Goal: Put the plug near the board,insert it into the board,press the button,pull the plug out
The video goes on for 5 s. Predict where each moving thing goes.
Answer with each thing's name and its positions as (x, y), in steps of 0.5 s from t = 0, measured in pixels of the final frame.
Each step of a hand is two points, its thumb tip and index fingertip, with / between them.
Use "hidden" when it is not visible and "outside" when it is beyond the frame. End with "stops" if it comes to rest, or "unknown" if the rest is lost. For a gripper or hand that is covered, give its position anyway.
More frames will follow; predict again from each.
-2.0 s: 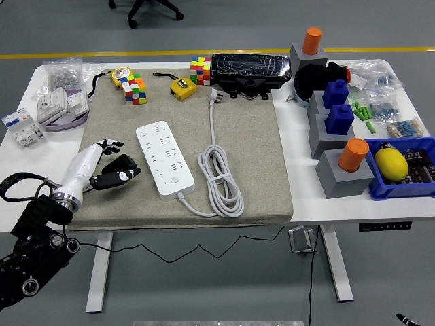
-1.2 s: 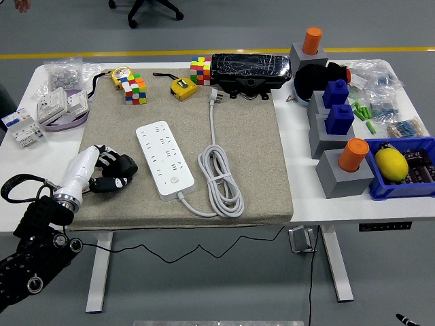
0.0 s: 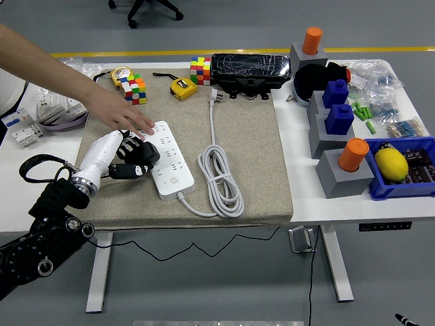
left robot hand: (152, 166)/(142, 143) (150, 169)/(140, 144) (156, 167)/(143, 137) (158, 155)/(138, 122) (160, 175)/(145, 144) (163, 168)/(154, 149) (172, 164)/(165, 148) (176, 161)/(169, 146) (172, 156)/(165, 142) (170, 156)/(163, 141) (164, 166)/(156, 149)

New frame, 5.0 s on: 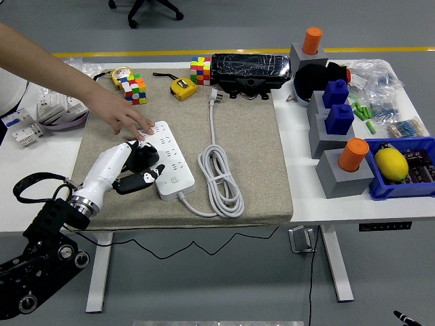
left robot hand: (164, 166)/(156, 149) (167, 164)/(160, 149) (173, 164)/(166, 149) (184, 161)/(177, 143) (188, 187)/(183, 170) (185, 202)/(178, 177) (184, 202)/(177, 181) (187, 199)/(179, 176) (189, 192)/(181, 171) (185, 196)/(177, 177) (187, 194)/(178, 174)

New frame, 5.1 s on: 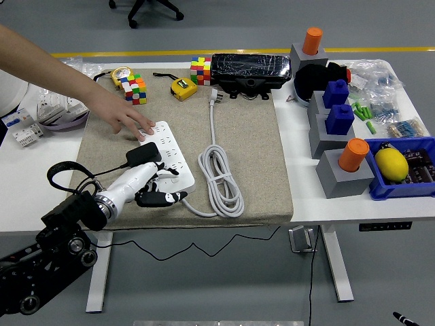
left robot hand: (187, 194)/(179, 174) (176, 155)/(166, 137) (164, 156)/(152, 135) (166, 154)/(153, 126) (173, 131)/(160, 105) (166, 141)/(154, 117) (160, 155)/(151, 132) (155, 168)/(149, 142) (157, 165)/(150, 141) (156, 163)/(149, 139) (155, 157)/(148, 136)
human hand: (116, 133)/(143, 141) (116, 133)/(142, 140) (116, 133)/(141, 141) (118, 136)/(141, 142) (125, 139)/(143, 139) (127, 140)/(145, 140) (126, 138)/(144, 137) (122, 134)/(139, 132) (121, 132)/(139, 130) (124, 134)/(146, 131) (125, 138)/(160, 140)

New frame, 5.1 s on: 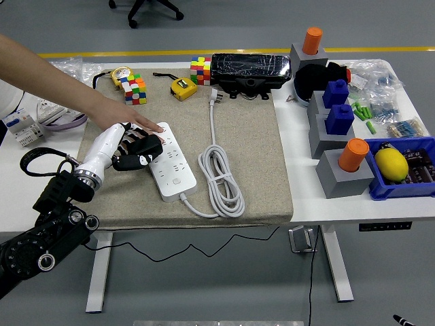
black power adapter plug: (145, 149) (131, 151) (124, 160) (120, 168) (119, 172) stops
left robot hand: (154, 156)/(148, 135) (142, 159)/(135, 137) (135, 168)/(127, 145) (132, 173)/(123, 149) (129, 152)/(113, 124) (121, 116)/(100, 92) (118, 107)/(103, 91) (118, 105)/(104, 89) (120, 112)/(105, 97) (122, 128)/(108, 113) (124, 137)/(111, 123)
human hand: (125, 139)/(163, 141) (40, 98)/(52, 111) (9, 61)/(16, 71) (2, 41)/(11, 47) outside outside outside outside outside outside outside

